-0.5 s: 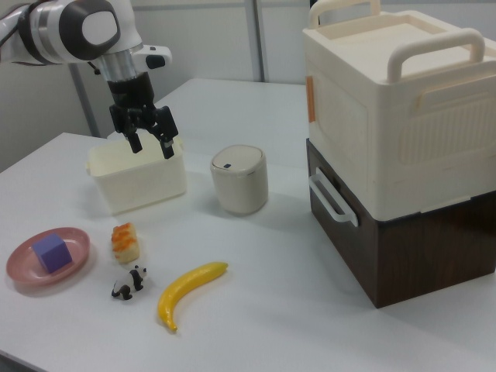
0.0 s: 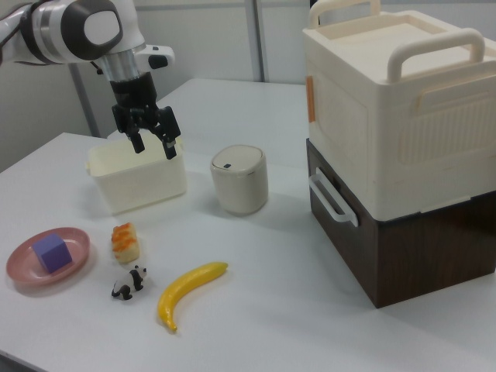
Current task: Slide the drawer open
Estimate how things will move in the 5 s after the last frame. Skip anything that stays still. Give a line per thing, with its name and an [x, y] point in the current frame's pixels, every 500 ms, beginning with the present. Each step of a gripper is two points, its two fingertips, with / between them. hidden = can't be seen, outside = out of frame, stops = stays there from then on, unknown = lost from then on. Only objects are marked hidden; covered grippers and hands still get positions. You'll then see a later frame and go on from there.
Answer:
gripper: [171, 157]/[142, 152] [172, 157]/[142, 152] [187, 161]/[152, 158] [225, 174]/[187, 172] [265, 180]/[225, 187] [298, 180]/[261, 197] [317, 180]/[284, 203] [324, 187]/[297, 207] [325, 196]/[308, 209] [323, 201]/[317, 205] [322, 201]/[317, 205]

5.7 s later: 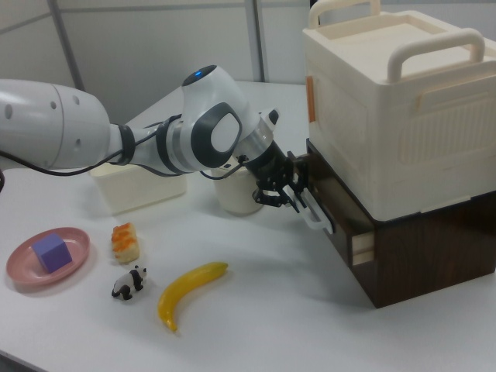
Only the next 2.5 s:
dark wooden drawer with white handle: [332, 208] [328, 209] [325, 210] stops
gripper: [305, 206]/[300, 210] [293, 208]/[288, 212] [289, 199]/[276, 209] [284, 181]/[260, 198] [228, 165]/[190, 176] [189, 165]/[156, 162]

